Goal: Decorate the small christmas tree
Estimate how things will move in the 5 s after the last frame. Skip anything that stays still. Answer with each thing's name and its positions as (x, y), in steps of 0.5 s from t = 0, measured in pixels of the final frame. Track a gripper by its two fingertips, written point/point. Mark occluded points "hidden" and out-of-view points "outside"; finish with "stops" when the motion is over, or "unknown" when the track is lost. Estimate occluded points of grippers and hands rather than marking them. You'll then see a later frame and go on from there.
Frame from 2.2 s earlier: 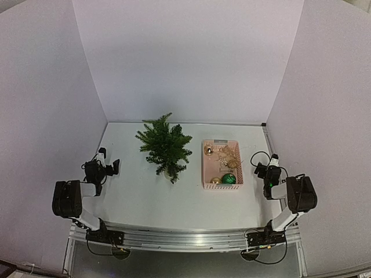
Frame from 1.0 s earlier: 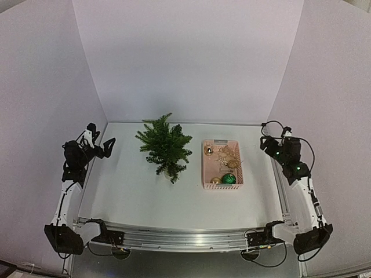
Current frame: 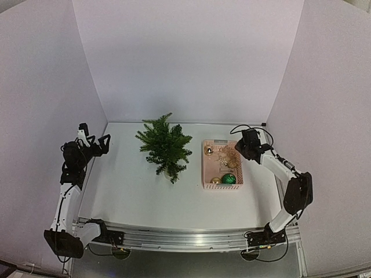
string lights with clear battery box: (228, 166) (228, 166) (228, 164) (225, 155) (223, 144) (216, 141) (212, 163) (189, 197) (178, 189) (173, 198) (172, 196)
left gripper: (95, 136)/(110, 134) (96, 135)/(110, 133) (96, 134)/(111, 132) (96, 133)/(110, 131) (96, 132)/(110, 131) (98, 128)/(112, 130) (115, 126)/(125, 135) (153, 144)/(156, 164) (173, 167)/(175, 186) (176, 169)/(175, 177) (174, 168)/(173, 173)
right gripper: (235, 146)/(237, 149) (233, 143)/(234, 145) (230, 139)/(231, 140) (225, 128)/(225, 129) (219, 115)/(219, 116) (215, 113)/(215, 115) (208, 135)/(208, 137) (186, 167)/(186, 169) (170, 167)/(170, 169) (163, 172)/(162, 176) (164, 191)/(162, 199)

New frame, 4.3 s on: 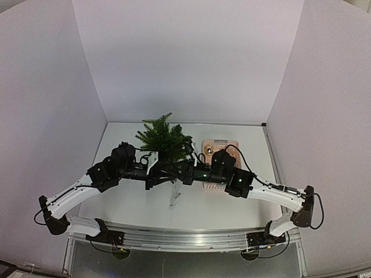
string lights with clear battery box: (173, 199) (172, 197) (171, 194) (170, 192) (169, 194) (169, 194) (169, 193) (169, 189) (169, 177) (170, 173) (170, 171)
left gripper: (176, 170)/(176, 178) (174, 168)/(174, 174) (172, 167)/(172, 170) (170, 166)/(170, 167) (170, 166)/(170, 167) (169, 165)/(169, 167) (167, 164)/(167, 165) (164, 163)/(164, 164) (160, 159)/(160, 160) (154, 155)/(154, 156) (153, 155)/(153, 158)
right gripper: (162, 166)/(162, 168) (164, 185)/(162, 191) (165, 204)/(161, 214) (165, 220)/(160, 233) (153, 217)/(159, 225) (150, 211)/(155, 217) (149, 205)/(150, 206) (162, 183)/(162, 185) (163, 161)/(163, 163) (163, 126)/(163, 127) (149, 112)/(148, 113)

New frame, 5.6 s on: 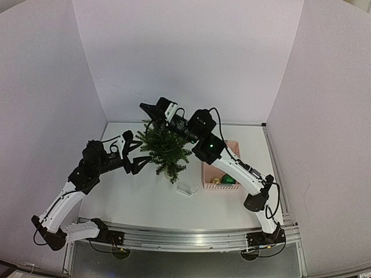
string lights with clear battery box: (173, 169) (172, 169) (172, 169) (172, 169) (171, 169) (170, 168) (160, 161) (158, 165) (156, 162) (156, 161) (159, 163)
left gripper: (143, 142)/(152, 158) (135, 117)/(145, 136) (123, 107)/(134, 119) (134, 109)/(140, 114) (137, 109)/(139, 113) (131, 103)/(132, 105) (104, 89)/(106, 91) (103, 84)/(104, 85) (105, 69)/(107, 70) (108, 57)/(109, 58) (121, 59)/(123, 59)
right gripper: (140, 104)/(140, 105) (135, 116)/(135, 118) (136, 120)/(136, 121) (135, 122)/(135, 123) (134, 122)/(134, 126) (137, 121)/(133, 135) (147, 121)/(139, 141) (157, 129)/(148, 152) (168, 136)/(158, 162) (175, 130)/(166, 152) (195, 106)/(188, 105)

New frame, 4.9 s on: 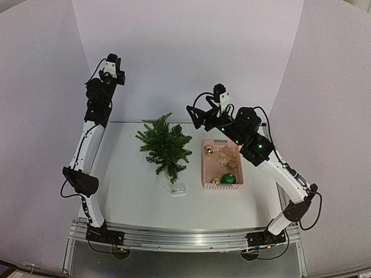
string lights with clear battery box: (159, 163) (162, 164) (164, 169) (165, 171) (167, 172) stops
left gripper: (119, 58)/(121, 58) (136, 65)/(137, 65) (156, 91)/(156, 93) (164, 109)/(164, 110) (171, 122)/(171, 123) (175, 124)/(175, 125) (177, 119)/(177, 120) (180, 115)/(180, 116) (182, 114)/(182, 115) (185, 117)/(185, 119) (184, 116)/(185, 120)
right gripper: (194, 108)/(187, 107) (202, 96)/(198, 96) (197, 96)/(193, 98) (195, 101)/(189, 101) (186, 110)/(181, 110) (182, 115)/(177, 118) (182, 111)/(176, 118) (181, 107)/(176, 116) (178, 107)/(176, 114) (177, 109)/(176, 112) (180, 109)/(179, 110)

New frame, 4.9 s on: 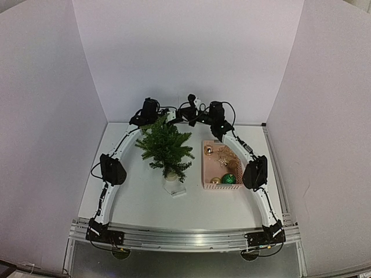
left gripper: (185, 117)/(185, 120) (175, 107)/(180, 119) (165, 97)/(174, 114) (152, 92)/(162, 109) (136, 88)/(149, 105) (126, 88)/(141, 107) (140, 101)/(153, 117) (165, 125)/(171, 136) (179, 145)/(180, 151) (179, 142)/(180, 144) (171, 139)/(171, 140)
right gripper: (177, 110)/(177, 111) (193, 100)/(193, 101) (204, 100)/(204, 101) (211, 106)/(211, 107) (207, 128)/(207, 129) (198, 148)/(197, 149) (191, 155)/(191, 156) (188, 156)/(188, 157) (182, 154)/(182, 155) (180, 152)/(179, 154) (181, 149)/(177, 157)

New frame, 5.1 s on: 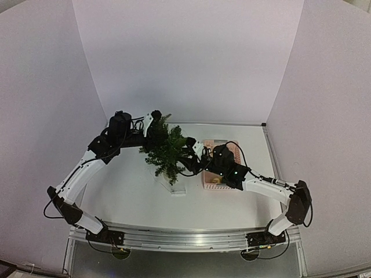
string lights with clear battery box: (170, 176) (168, 175) (167, 174) (162, 171) stops
left gripper: (168, 138)/(168, 139) (155, 137)/(155, 138) (147, 137)/(147, 139) (145, 136)/(145, 137) (144, 136)/(144, 137) (144, 136)/(145, 139) (136, 131)/(143, 137) (128, 128)/(139, 134) (124, 134)/(135, 139) (119, 140)/(131, 144) (116, 145)/(128, 148)
right gripper: (181, 148)/(177, 159) (183, 145)/(176, 159) (184, 144)/(177, 159) (185, 142)/(179, 156) (187, 142)/(180, 156) (187, 142)/(180, 156) (188, 141)/(180, 154) (194, 136)/(185, 147) (206, 137)/(200, 147) (217, 138)/(215, 147) (226, 139)/(227, 147)

